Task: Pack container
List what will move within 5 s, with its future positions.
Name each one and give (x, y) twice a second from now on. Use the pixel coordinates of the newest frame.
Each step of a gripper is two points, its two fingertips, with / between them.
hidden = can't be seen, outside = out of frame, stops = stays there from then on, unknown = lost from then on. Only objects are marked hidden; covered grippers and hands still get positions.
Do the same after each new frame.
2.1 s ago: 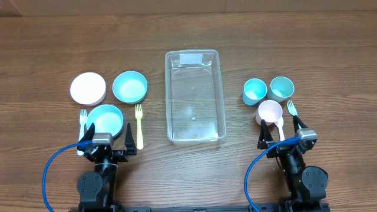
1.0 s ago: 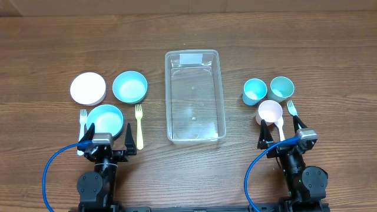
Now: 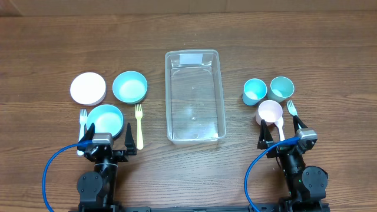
pink cup: (269, 112) (269, 112) (269, 112) (269, 112) (269, 112) (269, 112) (269, 112) (268, 113) (267, 112) (250, 110) (228, 98)
robot's right gripper: (263, 121)/(293, 117) (263, 121)/(293, 117) (263, 121)/(293, 117) (263, 120)/(294, 117) (264, 119)/(295, 116) (280, 111)/(315, 112) (273, 108)/(302, 118) (271, 108)/(289, 115) (278, 117)/(278, 117) (260, 108)/(260, 108) (213, 101)/(213, 101)

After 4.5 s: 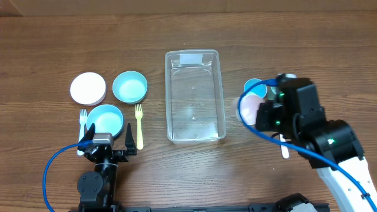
pink cup: (250, 110) (228, 98) (206, 86) (205, 61) (191, 73) (192, 75) (194, 74) stops
robot's right gripper: (260, 108)/(260, 108) (213, 101)/(213, 101) (205, 69)/(206, 69) (217, 62)/(217, 62) (202, 73)/(202, 73) (203, 75)/(208, 75) (200, 59)/(216, 59) (292, 61)/(309, 68) (296, 73)/(312, 78) (290, 85)/(309, 92) (287, 89)/(294, 93)

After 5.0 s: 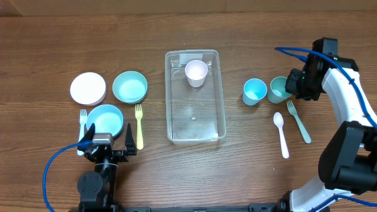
green cup: (281, 90) (251, 75) (221, 60) (197, 62) (197, 70) stops
blue cup: (254, 92) (254, 92) (254, 92) (254, 92) (254, 92) (254, 92) (258, 74) (227, 64) (197, 63) (197, 68) (197, 67)
robot's right gripper: (287, 89)/(294, 93) (289, 95)/(289, 95) (262, 45)/(262, 45) (211, 60)/(211, 60) (235, 61)/(260, 63) (260, 88)/(282, 92) (263, 96)/(263, 96) (222, 49)/(222, 49) (208, 64)/(208, 64) (222, 61)/(243, 60) (294, 75)/(332, 85)

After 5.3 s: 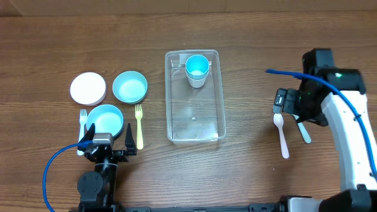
blue bowl: (105, 121) (105, 121) (105, 121) (105, 121) (105, 121) (106, 119) (107, 116) (123, 107) (189, 83) (190, 98) (192, 106)
robot's left gripper: (96, 124)/(128, 124) (99, 123)/(131, 124) (99, 110)/(132, 113) (103, 115)/(133, 113) (110, 122)/(137, 123) (125, 122)/(127, 122) (123, 114)/(123, 114) (120, 102)/(120, 102) (209, 96)/(209, 96) (197, 95)/(207, 104) (134, 78)/(154, 80)

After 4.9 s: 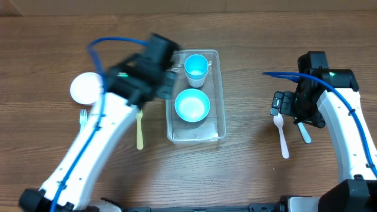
green bowl: hidden hidden hidden hidden hidden (192, 104) (192, 105) (193, 105) (193, 105) (191, 107) (189, 111)
robot's left gripper: (153, 77)/(172, 83) (140, 92)/(155, 94) (145, 94)/(146, 94) (142, 70)/(142, 70) (202, 111)/(202, 111) (207, 111)/(208, 112) (194, 104)/(209, 116) (189, 110)/(189, 110) (185, 108)/(185, 108) (183, 111)/(183, 111) (179, 111)/(179, 111)

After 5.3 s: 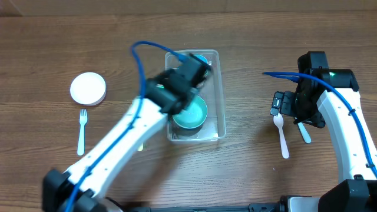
pale pink bowl: (88, 89) hidden hidden hidden hidden (151, 75) (185, 100) (190, 110) hidden hidden (190, 110)
robot's left gripper: (175, 85)/(180, 88) (86, 91)/(117, 87) (103, 92)/(113, 93) (106, 90)/(109, 90) (107, 86)/(107, 86) (152, 77)/(152, 77) (201, 112)/(201, 112) (199, 109)/(208, 118) (200, 115)/(200, 115) (194, 116)/(194, 116) (198, 123)/(198, 123)

